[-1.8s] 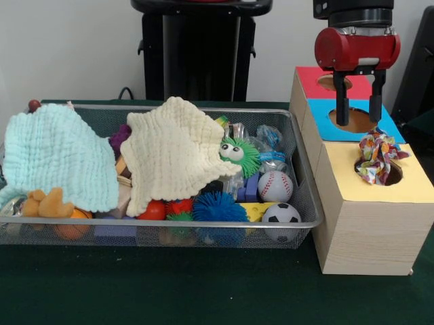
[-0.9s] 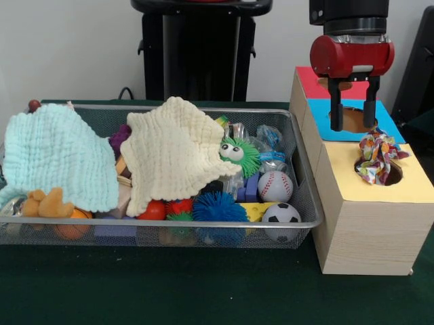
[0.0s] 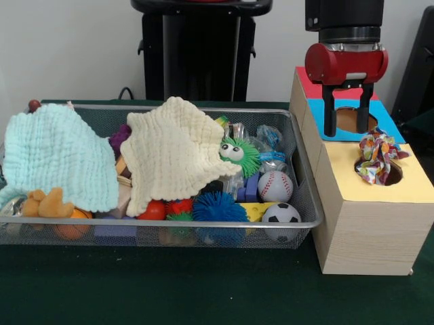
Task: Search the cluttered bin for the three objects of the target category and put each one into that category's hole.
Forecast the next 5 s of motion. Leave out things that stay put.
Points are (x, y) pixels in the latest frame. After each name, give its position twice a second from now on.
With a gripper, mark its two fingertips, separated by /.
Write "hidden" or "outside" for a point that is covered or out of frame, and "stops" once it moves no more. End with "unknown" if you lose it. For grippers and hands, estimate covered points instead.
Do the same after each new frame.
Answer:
gripper: (355, 131)/(334, 134) (358, 132)/(336, 134) (351, 131)/(328, 134) (348, 130)/(321, 132) (387, 123)/(359, 128) (412, 119)/(386, 125) (414, 119)/(389, 125) (394, 127)/(370, 132) (373, 139)/(351, 143) (377, 150)/(355, 155) (378, 151)/(357, 155)

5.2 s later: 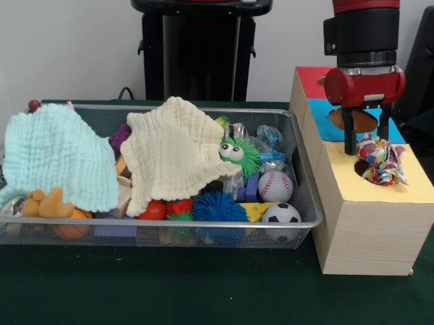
gripper: (377, 150)/(355, 154) (370, 142)/(349, 145) (362, 116)/(338, 119) (384, 92)/(357, 95) (409, 86)/(382, 91) (406, 89)/(406, 89) (408, 89)/(408, 89) (409, 95)/(409, 95) (397, 108)/(397, 108) (374, 122)/(374, 122) (363, 136)/(363, 136)

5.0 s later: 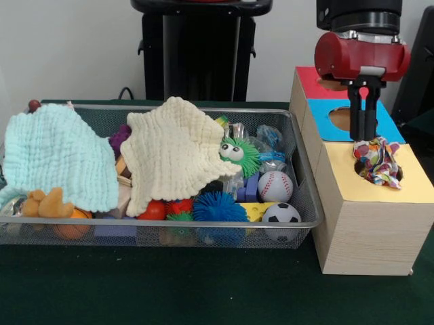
gripper: (362, 137)/(362, 137) (358, 142)/(358, 142) (375, 150)/(375, 150) (381, 160)/(381, 160) (376, 167)/(376, 167) (369, 173)/(369, 173) (367, 176)/(367, 176) (368, 177)/(368, 177) (366, 177)/(366, 177) (365, 174)/(365, 174) (364, 168)/(364, 168)

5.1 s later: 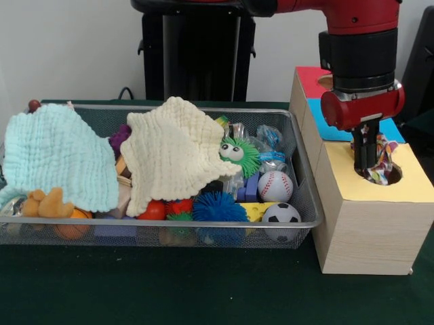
gripper: (364, 167)/(364, 167) (365, 168)/(365, 168) (366, 172)/(366, 172) (366, 184)/(366, 184) (368, 191)/(368, 191) (374, 166)/(374, 166) (389, 135)/(389, 135) (375, 130)/(375, 130) (346, 138)/(346, 138) (326, 146)/(326, 146) (328, 144)/(328, 144)

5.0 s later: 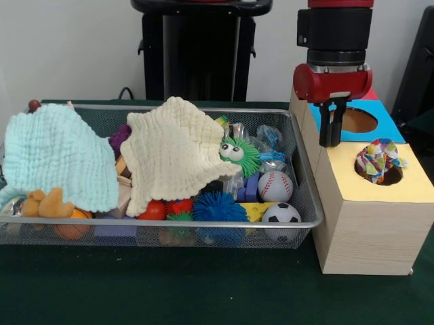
gripper: (328, 145)/(328, 145) (342, 140)/(342, 140) (378, 132)/(378, 132) (400, 128)/(400, 128) (410, 126)/(410, 126) (396, 128)/(396, 128) (377, 129)/(377, 129) (368, 140)/(368, 140) (367, 143)/(367, 143) (367, 143)/(367, 143) (375, 146)/(375, 146)

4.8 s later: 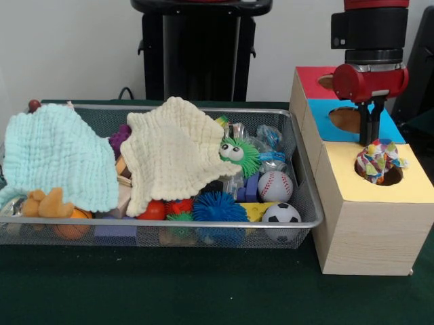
gripper: (368, 144)/(368, 144) (388, 148)/(388, 148) (391, 151)/(391, 151) (375, 151)/(375, 151) (355, 140)/(355, 140) (276, 121)/(276, 121) (211, 118)/(211, 118) (216, 123)/(216, 123) (226, 136)/(226, 136) (221, 137)/(221, 137) (227, 139)/(227, 139)

